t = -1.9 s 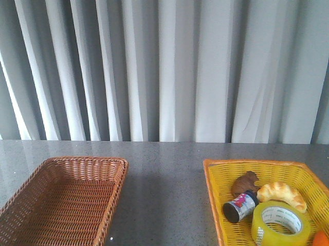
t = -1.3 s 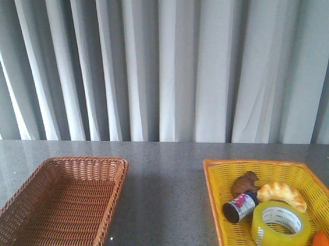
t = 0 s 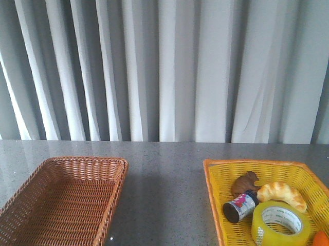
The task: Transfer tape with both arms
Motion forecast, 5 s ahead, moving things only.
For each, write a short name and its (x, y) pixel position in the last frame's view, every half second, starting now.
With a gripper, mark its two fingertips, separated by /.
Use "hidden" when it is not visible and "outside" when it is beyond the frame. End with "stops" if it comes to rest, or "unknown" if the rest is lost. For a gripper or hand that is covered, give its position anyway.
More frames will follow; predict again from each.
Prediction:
yellow tape roll: (281, 227) (281, 227) (281, 227) (281, 227) (281, 227) (281, 227) (281, 227) (281, 227) (281, 227) (282, 225) (282, 207)
robot's right gripper: outside outside outside outside outside (306, 181)/outside (295, 212)/(325, 213) (294, 231)/(323, 231) (297, 228)/(318, 231) (298, 232)/(308, 233) (298, 218)/(309, 219)

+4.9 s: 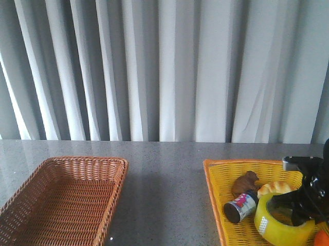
yellow tape roll: (284, 220) (270, 157) (201, 178) (171, 194) (170, 205) (170, 214) (168, 220) (167, 224) stops
robot's right gripper: (299, 227)/(309, 228) (281, 160)/(290, 160) (187, 163)/(195, 160) (180, 191)/(187, 188) (179, 204)/(186, 201) (180, 207)/(187, 203) (174, 219)/(181, 215) (169, 220)/(184, 211) (161, 168)/(177, 161) (219, 64)/(235, 58) (311, 4)/(311, 4)

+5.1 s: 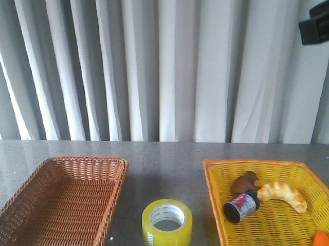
robot's left gripper: outside outside outside (31, 97)/(60, 101) (124, 158)/(146, 165) (130, 186)/(152, 191) (135, 205)/(157, 211) (141, 217)/(162, 223) (143, 221)/(163, 227) (144, 224)/(164, 229) (150, 225)/(158, 226)
robot's right gripper: (317, 15)/(318, 14) outside outside stops

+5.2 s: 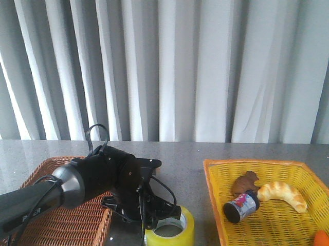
yellow tape roll: (169, 229) (177, 183) (133, 151) (92, 159) (67, 181) (75, 191) (71, 201) (71, 203) (71, 206) stops
robot's left gripper: (150, 225)/(158, 226) (159, 173)/(167, 174) (109, 147)/(118, 148) (62, 131)/(71, 132) (48, 175)/(57, 175) (56, 183)/(65, 184) (51, 193)/(60, 194) (53, 190)/(61, 191) (53, 202)/(61, 203) (51, 203)/(63, 204) (45, 189)/(70, 192)

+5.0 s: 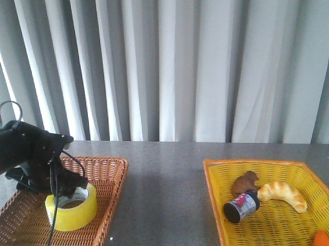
robot's left gripper: (45, 194)/(70, 197) (16, 117)/(40, 120) outside outside outside outside outside outside outside outside outside

